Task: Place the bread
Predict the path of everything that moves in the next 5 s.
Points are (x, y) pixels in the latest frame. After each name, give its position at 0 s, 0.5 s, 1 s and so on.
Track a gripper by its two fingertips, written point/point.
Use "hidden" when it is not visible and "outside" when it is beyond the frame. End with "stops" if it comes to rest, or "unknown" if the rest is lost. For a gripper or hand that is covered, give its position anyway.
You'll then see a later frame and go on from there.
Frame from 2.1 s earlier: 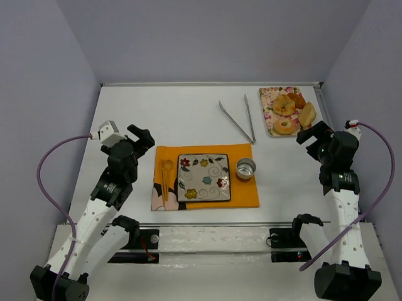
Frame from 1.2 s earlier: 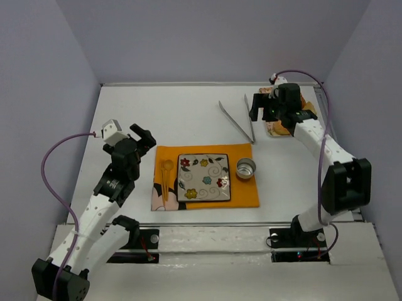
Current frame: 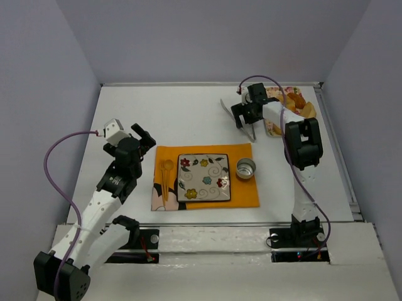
metal tongs: (243, 119) (249, 114) (268, 119) (291, 138) (297, 141) (296, 138) (294, 136) (293, 137) (292, 136) (291, 129) (252, 140)
ring-shaped bagel: (285, 127) (285, 127) (285, 127) (285, 127) (285, 127) (285, 127) (285, 127) (284, 126) (282, 124) (277, 116) (224, 130)
robot's right gripper: (237, 126)/(252, 120) (243, 123)/(248, 121) (264, 123)/(271, 124) (293, 144)/(302, 148) (289, 145)/(298, 149) (292, 136)/(301, 142) (289, 136)/(297, 142) (288, 138)/(294, 144) (288, 137)/(293, 141) (292, 129)/(297, 133) (249, 147)/(253, 146)

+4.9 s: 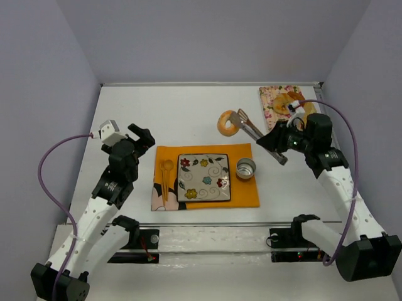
metal tongs: (257, 135) (225, 169) (226, 166) (231, 156) (265, 131) (308, 122) (313, 121) (312, 119) (275, 141) (226, 171) (219, 181)
ring-shaped bagel: (229, 124) (197, 172) (199, 170) stops
pale oblong bread slice: (307, 113) (307, 113) (307, 113) (307, 113) (307, 113) (307, 113) (306, 113) (308, 109) (256, 133) (190, 165) (186, 179)
robot's right gripper: (257, 140)/(261, 140) (227, 173)/(230, 171) (226, 172)/(232, 168) (228, 163)/(234, 159) (276, 122)/(283, 124) (313, 121)/(324, 128) (307, 124)/(317, 130) (308, 124)/(313, 127) (268, 119)/(273, 119) (226, 173)/(228, 170) (222, 187)/(224, 184)

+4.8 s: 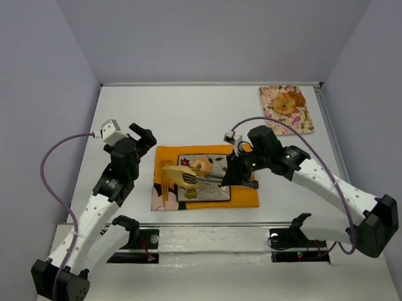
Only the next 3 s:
metal tongs: (218, 179) (221, 184) (225, 179) (253, 142) (271, 156) (279, 167) (279, 170)
pale oblong bread slice: (182, 176) (190, 182) stops
robot's right gripper: (221, 184)/(223, 181) (223, 188)/(227, 184) (225, 185)/(232, 179) (250, 146)/(259, 146) (280, 158)/(288, 162) (272, 169)/(290, 178) (279, 148)/(300, 159)

